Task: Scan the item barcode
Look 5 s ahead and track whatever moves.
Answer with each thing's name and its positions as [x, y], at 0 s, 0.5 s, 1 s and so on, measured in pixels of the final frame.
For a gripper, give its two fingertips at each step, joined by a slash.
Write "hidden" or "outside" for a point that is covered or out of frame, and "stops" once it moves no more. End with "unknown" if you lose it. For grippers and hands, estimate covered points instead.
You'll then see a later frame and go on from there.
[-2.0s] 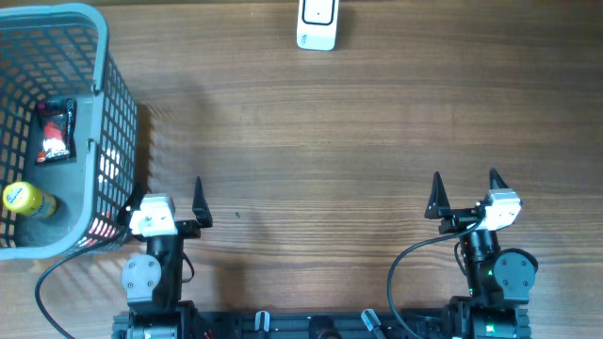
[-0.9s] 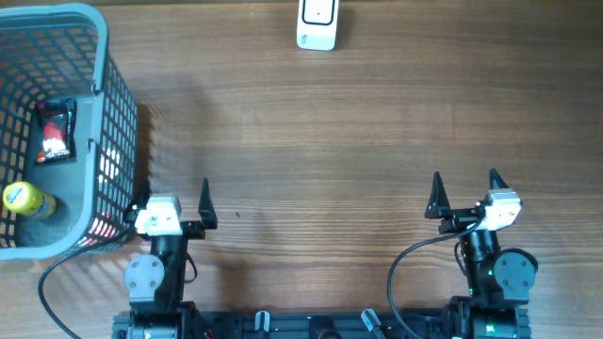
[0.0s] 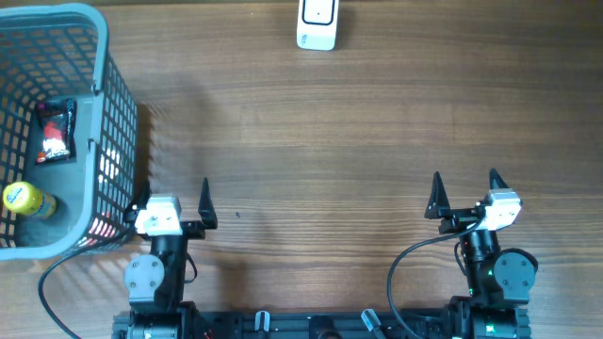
robot's left gripper: [150, 181]/[202, 180] [150, 181]/[202, 180] [149, 179]/[202, 178] [156, 171]/[211, 177] [153, 150]/[217, 172] [88, 69]/[158, 66] outside/[65, 2] outside outside/[23, 134] [28, 202]/[63, 163] [22, 213]/[58, 174]

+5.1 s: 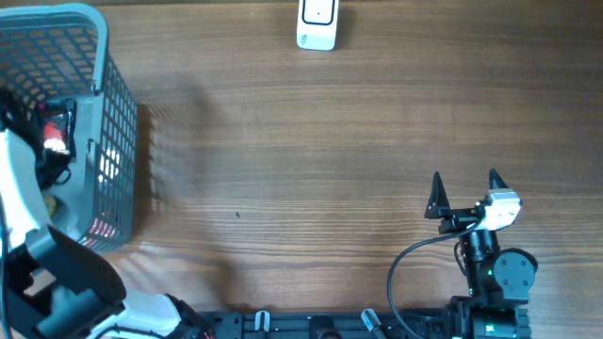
yellow plastic bottle: [29, 201] [32, 202] [34, 204] [37, 212] stops
robot's left gripper: [13, 221]/[48, 180] outside/[10, 198] outside/[7, 188] [22, 248]/[31, 202] [21, 242]/[28, 202] [26, 238]/[31, 202] [29, 234]/[33, 205] [30, 232]/[33, 207] [29, 238]/[34, 202] [25, 239]/[30, 201] [25, 230]/[27, 210]

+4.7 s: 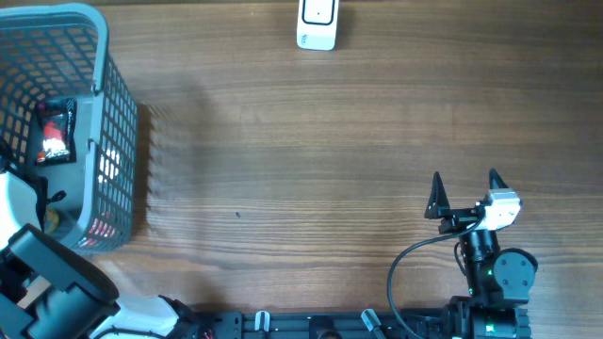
yellow plastic bottle: [37, 212] [37, 215] [37, 216] [31, 208] hidden [4, 128] [30, 97] [106, 57] [201, 37] hidden hidden
robot's left gripper: [25, 234]/[29, 205] [24, 230]/[27, 210] [25, 231]/[28, 212] [17, 224]/[19, 203] [16, 183]/[20, 159] outside [1, 111]/[7, 85] [100, 54]/[114, 34] [194, 46]/[209, 31] [218, 100]/[236, 87] [217, 127]/[234, 117]

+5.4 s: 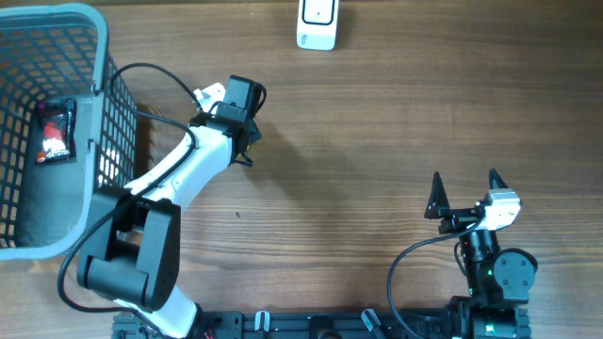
robot's left gripper: [220, 139]/[240, 129] [219, 135]/[245, 122] [197, 92]/[235, 74] [16, 112]/[44, 64] outside/[4, 75] [29, 172]/[18, 119] [69, 174]/[61, 127] [85, 175]/[78, 129] [105, 188]/[99, 144] [112, 193]/[101, 151] [112, 189]/[100, 151]

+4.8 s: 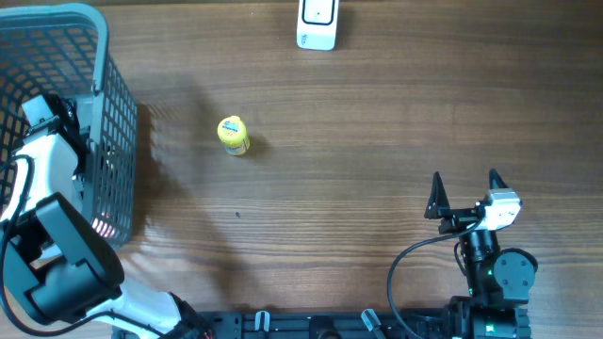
green tin can: [106, 163] [106, 163] [106, 163] [106, 163] hidden hidden [77, 126] [62, 110] [59, 95] [114, 70] [204, 59]
robot's left gripper: [112, 191]/[100, 150] [111, 187]/[100, 152] [109, 182]/[100, 155] [110, 183]/[102, 156] [110, 176]/[104, 148] [96, 158]/[89, 128] [81, 146]/[73, 114] [53, 128]/[40, 90] [50, 118]/[33, 78] [105, 76]/[97, 36] [216, 73]/[230, 38]

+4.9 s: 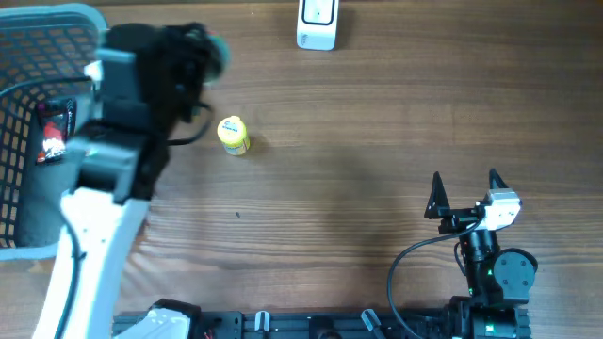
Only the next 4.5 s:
green tin can: [204, 59] hidden hidden [297, 152] stops
robot's left gripper: [197, 70]/[207, 33] [271, 106]/[292, 80] [287, 150]/[309, 129] [288, 159]/[309, 140] [283, 156]/[304, 136] [280, 158]/[301, 139] [274, 164]/[302, 140] [272, 161]/[300, 136] [240, 106]/[276, 60] [14, 131]/[4, 61]

